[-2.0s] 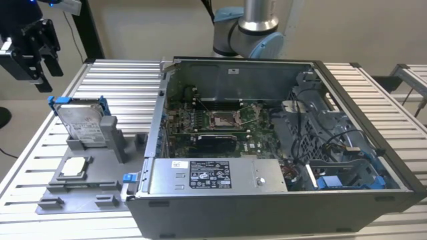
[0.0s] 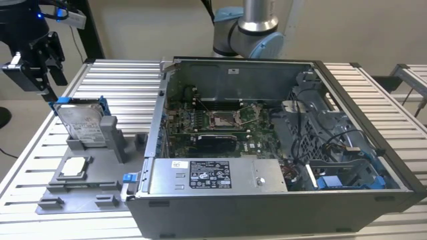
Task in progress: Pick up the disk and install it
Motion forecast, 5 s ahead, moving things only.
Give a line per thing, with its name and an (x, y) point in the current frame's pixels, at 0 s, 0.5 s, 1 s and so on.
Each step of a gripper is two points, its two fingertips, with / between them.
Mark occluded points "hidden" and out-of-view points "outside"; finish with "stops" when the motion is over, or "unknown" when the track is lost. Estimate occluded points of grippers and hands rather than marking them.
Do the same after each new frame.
black two-finger gripper: (51, 101)/(63, 84) (53, 103)/(64, 87) (54, 106)/(65, 89) (56, 109)/(66, 92) (58, 112)/(68, 95) (59, 114)/(69, 97) (61, 117)/(70, 100) (62, 120)/(72, 102) (64, 122)/(73, 105) stops

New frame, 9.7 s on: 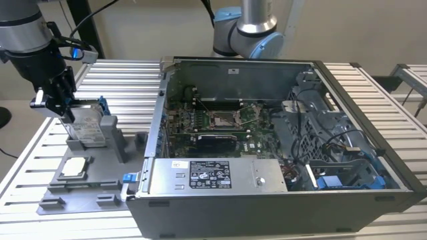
hard disk in blue caddy: (85, 123) (85, 123) (85, 123) (85, 123) (85, 123) (85, 123) (85, 122) (85, 121) (84, 118) (82, 115) (81, 111)
black two-finger gripper: (69, 123)/(72, 115) (69, 123)/(72, 115) (69, 123)/(72, 115) (69, 123)/(72, 115) (69, 123)/(72, 115) (69, 123)/(72, 115) (69, 122)/(72, 114) (67, 120)/(71, 113) (66, 117)/(69, 109) (64, 113)/(67, 106) (61, 109)/(65, 102)

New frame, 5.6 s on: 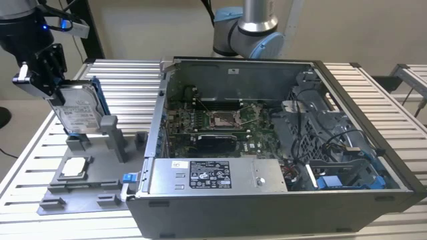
hard disk in blue caddy: (79, 107) (78, 104) (76, 100) (75, 97) (71, 90) (68, 83) (64, 76) (59, 65) (54, 55) (49, 44) (49, 44)
black two-finger gripper: (59, 105)/(63, 98) (57, 101)/(61, 94) (55, 98)/(58, 90) (53, 95)/(57, 87) (49, 87)/(52, 80) (44, 79)/(48, 72) (39, 71)/(44, 64) (33, 59)/(38, 53) (26, 48)/(32, 41) (19, 36)/(25, 30) (20, 36)/(26, 30)

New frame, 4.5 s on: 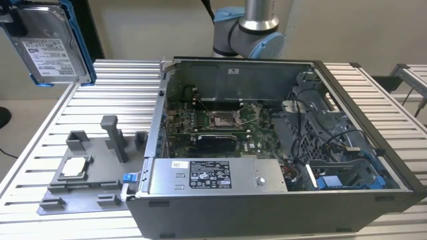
hard disk in blue caddy: (49, 44) (49, 44) (53, 44) (62, 44) (74, 44) (87, 44) (100, 44) (113, 45) (126, 45) (139, 45) (151, 45)
black two-finger gripper: (19, 36)/(25, 30) (20, 36)/(26, 30) (24, 36)/(30, 30) (34, 36)/(39, 30) (47, 36)/(52, 30) (61, 37)/(65, 31) (75, 37)/(79, 31) (89, 37)/(93, 31) (103, 38)/(106, 32) (117, 38)/(119, 32) (131, 38)/(133, 32)

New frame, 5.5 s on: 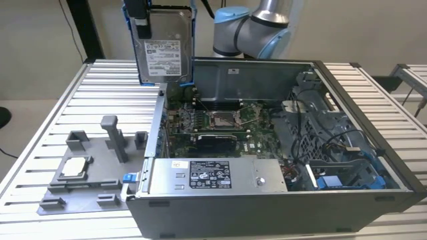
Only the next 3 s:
hard disk in blue caddy: (163, 45) (176, 45) (189, 45) (202, 45) (214, 45) (225, 45) (235, 45)
black two-finger gripper: (145, 39)/(146, 33) (159, 39)/(159, 33) (172, 39)/(173, 33) (185, 39)/(186, 33) (198, 39)/(199, 33) (210, 40)/(210, 34) (221, 40)/(221, 34)

